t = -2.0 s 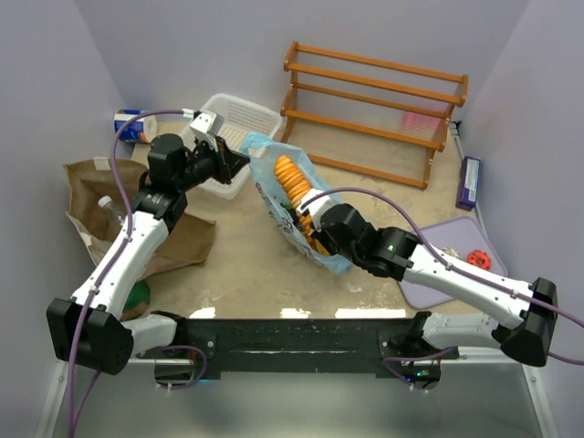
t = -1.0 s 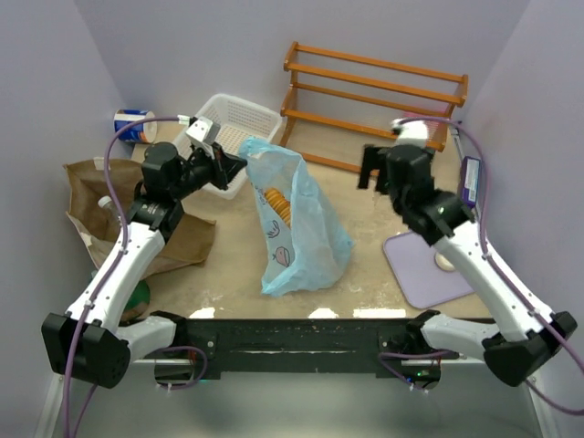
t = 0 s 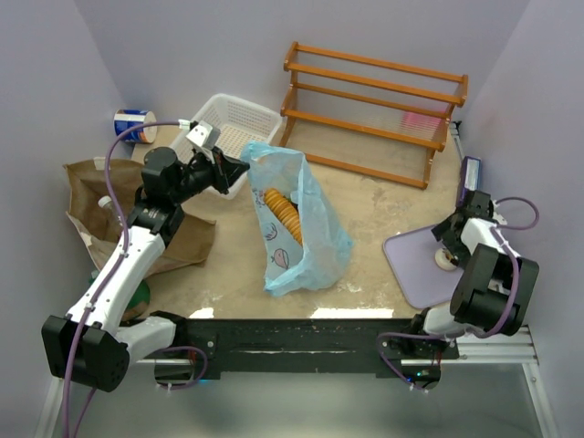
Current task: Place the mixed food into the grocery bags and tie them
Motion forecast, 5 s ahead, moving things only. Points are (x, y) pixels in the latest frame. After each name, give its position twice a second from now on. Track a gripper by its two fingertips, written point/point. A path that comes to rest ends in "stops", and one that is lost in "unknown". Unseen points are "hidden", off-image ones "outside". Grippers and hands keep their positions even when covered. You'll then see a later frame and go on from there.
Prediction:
light blue plastic bag: (300, 222) (300, 222) (300, 222) (300, 221) (300, 219) (298, 221) (297, 221) (298, 221) (299, 220) (299, 215) (293, 207)
white frosted donut: (447, 259) (444, 229) (365, 156) hidden hidden hidden hidden hidden hidden hidden hidden
robot's right gripper: (440, 240)/(461, 264) (445, 221)/(452, 230) (305, 156)/(317, 156) (281, 198)/(293, 194) (274, 203)/(307, 189) (272, 255)/(297, 250) (282, 278)/(305, 279) (273, 280)/(297, 284) (260, 265)/(284, 273) (270, 249)/(278, 253) (326, 160)/(327, 160)

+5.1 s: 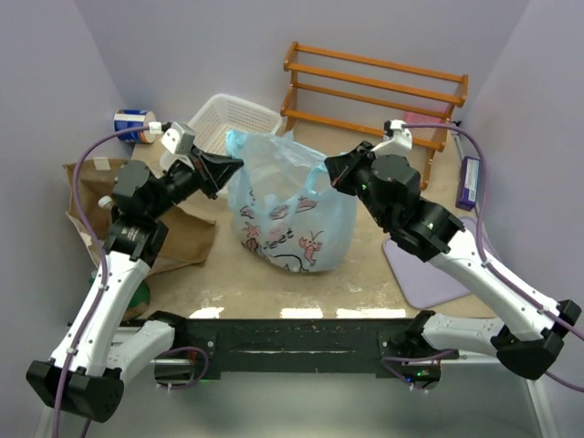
light blue plastic bag: (291, 204) (295, 220) (294, 221) (295, 222) (295, 223) (295, 224) (296, 224) (296, 225) (297, 226) (295, 224) (290, 225)
robot's left gripper: (242, 160)/(242, 160) (248, 186)/(248, 186) (234, 175)/(253, 192) (222, 176)/(245, 196) (227, 187)/(247, 210) (232, 180)/(251, 208) (244, 157)/(261, 185) (269, 166)/(280, 197) (276, 184)/(281, 204) (279, 178)/(279, 178) (264, 178)/(264, 178)
robot's right gripper: (329, 159)/(329, 159) (323, 175)/(349, 178) (309, 154)/(338, 138) (245, 177)/(262, 148) (242, 178)/(254, 152) (250, 164)/(250, 164) (257, 166)/(257, 166) (254, 168)/(254, 167) (254, 169)/(254, 168) (267, 173)/(289, 148) (307, 193)/(338, 179)

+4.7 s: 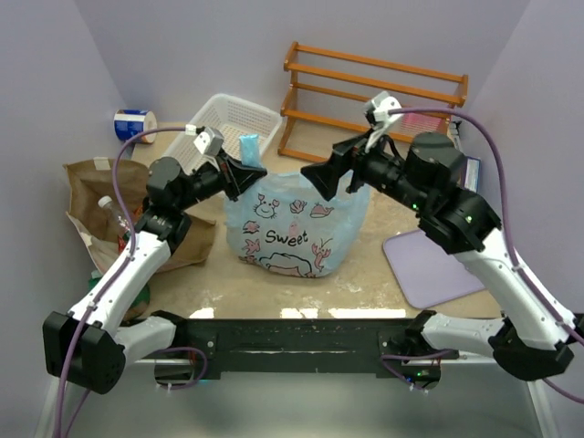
light blue plastic bag: (294, 221) (288, 227) (287, 228) (290, 226) (294, 228) (295, 228) (296, 228) (296, 228) (295, 232) (295, 235) (293, 250)
robot's left gripper: (266, 170)/(266, 170) (264, 182)/(264, 182) (263, 184)/(263, 184) (250, 179)/(250, 179) (256, 188)/(256, 188) (258, 189)/(258, 189) (258, 190)/(258, 190) (259, 191)/(259, 191) (259, 188)/(259, 188) (262, 179)/(262, 179) (296, 218)/(296, 218)
robot's right gripper: (302, 168)/(332, 145) (307, 204)/(338, 194) (290, 201)/(311, 193) (328, 161)/(329, 161) (324, 183)/(337, 177) (334, 192)/(364, 170) (330, 187)/(360, 163) (333, 174)/(366, 150) (342, 161)/(346, 158) (337, 168)/(338, 168) (294, 204)/(294, 203)

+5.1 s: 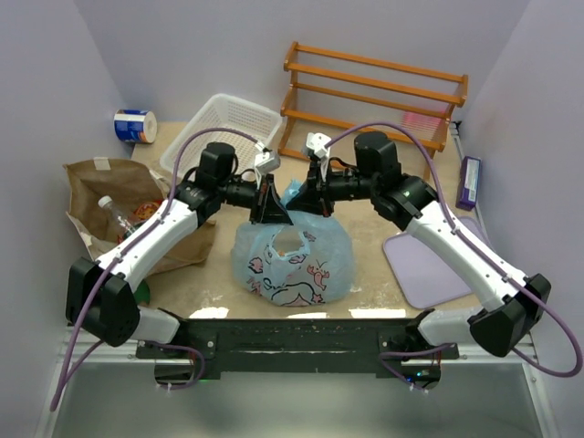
robot's left gripper: (295, 221)/(295, 221) (291, 221)/(291, 231) (290, 218)/(290, 235) (294, 218)/(295, 228) (294, 223)/(294, 223) (296, 225)/(296, 225) (299, 231)/(299, 231) (298, 229)/(298, 229) (287, 211)/(293, 239) (273, 189)/(282, 227) (291, 188)/(293, 223)
robot's right gripper: (287, 205)/(287, 204) (278, 205)/(278, 204) (276, 204)/(276, 203) (271, 206)/(271, 205) (271, 207)/(278, 186) (301, 170)/(320, 154) (293, 194)/(307, 192) (289, 200)/(293, 198) stops

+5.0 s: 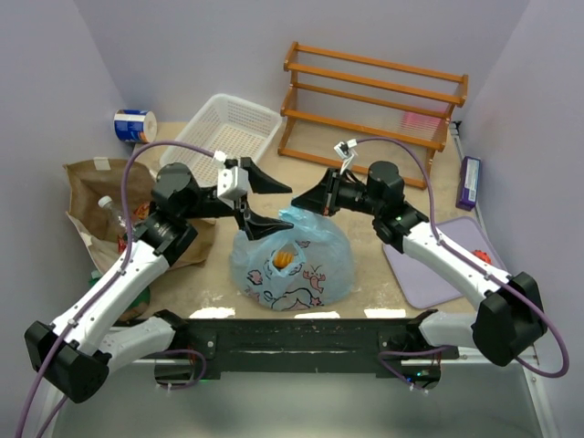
robot's left gripper: (292, 190)/(294, 223) (296, 212)/(296, 212) (284, 199)/(286, 205) (287, 199)/(291, 216) (290, 216)/(290, 223) (290, 218)/(290, 218) (289, 227)/(289, 227) (286, 225)/(287, 233) (288, 225)/(289, 234) (295, 233)/(295, 235) (290, 232)/(290, 232)
robot's right gripper: (293, 202)/(293, 202) (297, 193)/(297, 193) (301, 194)/(301, 194) (288, 212)/(288, 211) (290, 208)/(290, 208) (287, 230)/(288, 230) (285, 249)/(285, 249) (285, 252)/(286, 252) (285, 253)/(285, 253) (284, 255)/(284, 255) (288, 266)/(303, 246)

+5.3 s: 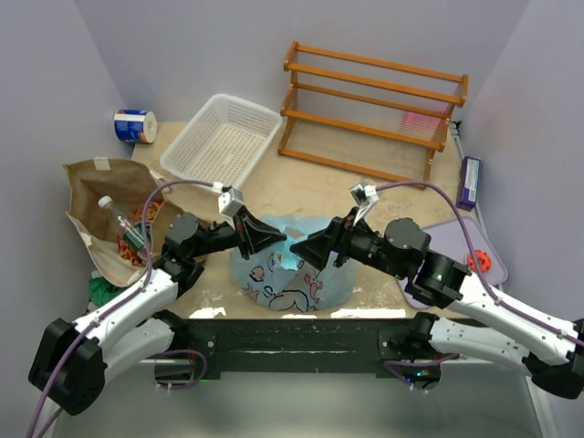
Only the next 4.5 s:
light blue plastic bag: (293, 263) (291, 264) (291, 265) (291, 265) (290, 265) (289, 267) (289, 268) (291, 270) (293, 270) (303, 271)
robot's left gripper: (286, 234)/(286, 234) (277, 227)/(277, 227) (279, 230)/(279, 230) (280, 231)/(280, 231) (278, 233)/(278, 233) (279, 238)/(279, 238) (283, 246)/(283, 246) (289, 256)/(289, 256) (290, 231)/(296, 255) (300, 200)/(314, 223)
robot's right gripper: (291, 247)/(307, 237) (271, 246)/(281, 256) (273, 242)/(285, 254) (272, 245)/(283, 257) (278, 240)/(283, 257) (288, 233)/(289, 250) (286, 237)/(288, 251) (289, 243)/(289, 249) (298, 245)/(298, 246) (314, 241)/(314, 241)

